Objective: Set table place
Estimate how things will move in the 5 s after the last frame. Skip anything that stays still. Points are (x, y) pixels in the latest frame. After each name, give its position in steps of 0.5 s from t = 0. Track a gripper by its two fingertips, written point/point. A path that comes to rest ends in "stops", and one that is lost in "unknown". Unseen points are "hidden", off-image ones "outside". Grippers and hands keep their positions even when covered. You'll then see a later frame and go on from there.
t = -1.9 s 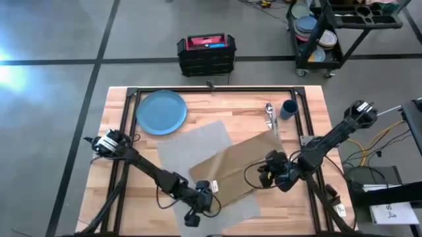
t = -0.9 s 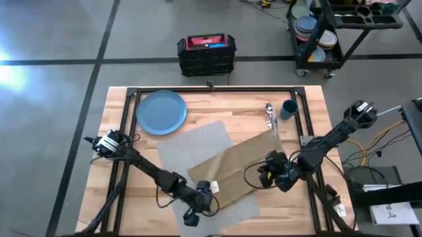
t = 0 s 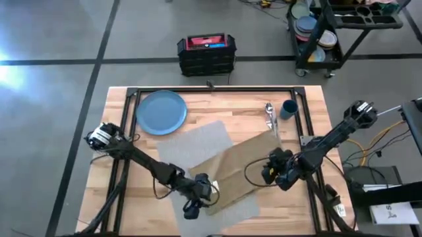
left gripper: (205, 203)/(209, 194) (204, 178)/(204, 170) (200, 176)/(201, 169) (199, 176)/(200, 169) (210, 177)/(210, 170) (200, 180)/(202, 173) (202, 156)/(203, 147) (200, 162)/(203, 149) stops
right gripper: (269, 177)/(264, 168) (274, 176)/(270, 168) (278, 174)/(274, 167) (280, 178)/(276, 170) (274, 170)/(270, 163) (267, 166)/(264, 157) (267, 163)/(264, 154) (264, 150)/(262, 140) (262, 144)/(260, 137) (260, 139)/(259, 136) (255, 136)/(254, 133)

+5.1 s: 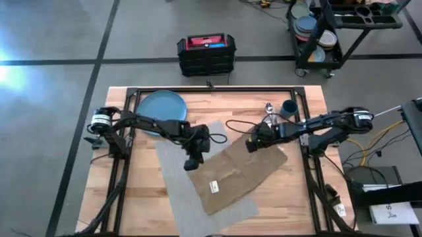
brown cloth napkin: (236, 169) (233, 164) (229, 163) (226, 162) (226, 162) (226, 162) (226, 161) (224, 158) (219, 152) (213, 146) (207, 144)
left gripper: (202, 164)/(204, 151) (202, 163)/(204, 151) (206, 158)/(208, 145) (210, 151)/(212, 140) (212, 149)/(214, 142) (213, 148)/(215, 145) (215, 145)/(216, 143) (215, 141)/(216, 138) (210, 137)/(211, 135) (205, 134)/(205, 131) (200, 133)/(200, 131)
right gripper: (254, 135)/(253, 132) (246, 122)/(245, 119) (237, 119)/(236, 116) (229, 118)/(228, 116) (229, 119)/(228, 116) (229, 120)/(227, 117) (230, 125)/(226, 117) (238, 125)/(233, 116) (246, 130)/(242, 120) (253, 135)/(251, 124) (261, 139)/(259, 128)

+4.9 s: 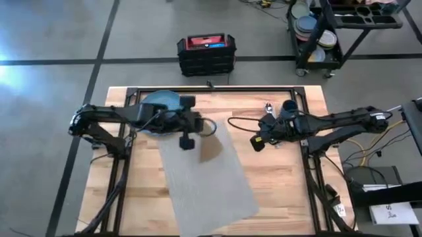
brown cloth napkin: (208, 142) (208, 150) (221, 144) (219, 129) (193, 126) (177, 147) (192, 144) (191, 153) (197, 135) (197, 128) (198, 117)
left gripper: (201, 131)/(201, 128) (203, 138)/(204, 136) (222, 124)/(223, 122) (212, 107)/(212, 105) (183, 111)/(183, 108) (166, 136)/(167, 134) (188, 143)/(189, 140) (187, 131)/(188, 128) (192, 122)/(192, 119) (188, 122)/(189, 119) (186, 118)/(187, 115)

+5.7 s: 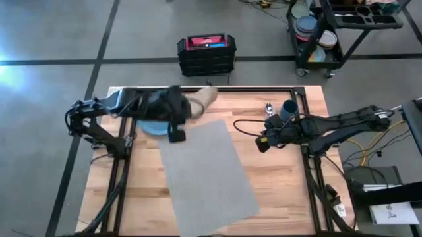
brown cloth napkin: (198, 103) (201, 124) (205, 145) (207, 142) (211, 136) (216, 129) (217, 127) (217, 127) (217, 127) (217, 128) (218, 131)
left gripper: (184, 113)/(185, 110) (197, 116)/(198, 113) (210, 119)/(211, 117) (219, 118)/(220, 116) (222, 110)/(222, 104) (221, 96)/(219, 86) (207, 100)/(207, 88) (203, 115)/(204, 104) (201, 122)/(203, 115) (200, 126)/(202, 122) (202, 129)/(204, 125)
right gripper: (264, 139)/(262, 128) (263, 138)/(261, 127) (261, 138)/(259, 126) (260, 138)/(258, 127) (260, 138)/(258, 127) (262, 139)/(260, 128) (259, 141)/(257, 130) (234, 141)/(231, 132) (222, 141)/(220, 133) (218, 141)/(216, 134) (219, 142)/(217, 136)

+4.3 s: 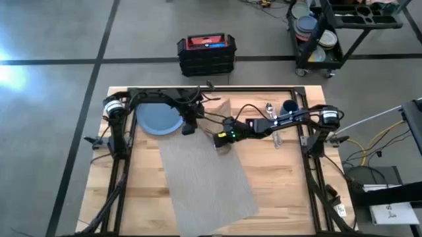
brown cloth napkin: (217, 127) (218, 130) (218, 133) (221, 138) (226, 138) (226, 138) (227, 138) (228, 137) (229, 137) (232, 136) (233, 136)
gray placemat: (205, 179) (206, 182) (207, 184) (210, 191) stops
left gripper: (200, 125)/(202, 120) (201, 128)/(203, 124) (202, 131)/(204, 127) (205, 136)/(207, 132) stops
right gripper: (218, 141)/(216, 134) (218, 142)/(216, 135) (219, 142)/(217, 137) (221, 144)/(220, 140) (235, 139)/(233, 136) (227, 143)/(225, 136) (231, 140)/(229, 135) (235, 135)/(233, 131) (238, 135)/(236, 130) (247, 129)/(245, 124) (239, 133)/(237, 128)

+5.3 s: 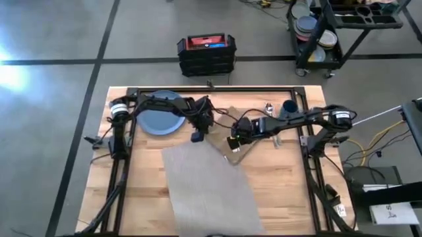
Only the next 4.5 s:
brown cloth napkin: (233, 136) (232, 132) (232, 131) (233, 128) (233, 120) (234, 120) (235, 121) (235, 121) (235, 131) (235, 131)
gray placemat: (210, 191) (210, 188) (210, 186) (209, 181) (208, 170) (208, 169) (208, 169) (209, 169) (204, 173) (204, 173)
left gripper: (206, 134)/(208, 130) (204, 127)/(206, 123) (201, 138)/(203, 134) (197, 143)/(199, 139) (195, 133)/(197, 130) (193, 139)/(195, 135) (192, 144)/(194, 140) stops
right gripper: (233, 140)/(231, 135) (233, 143)/(231, 139) (233, 143)/(231, 139) (234, 142)/(232, 138) (235, 135)/(233, 131) (231, 125)/(229, 121) (227, 120)/(225, 116) (222, 134)/(220, 130) (228, 155)/(226, 151) (238, 144)/(236, 140)

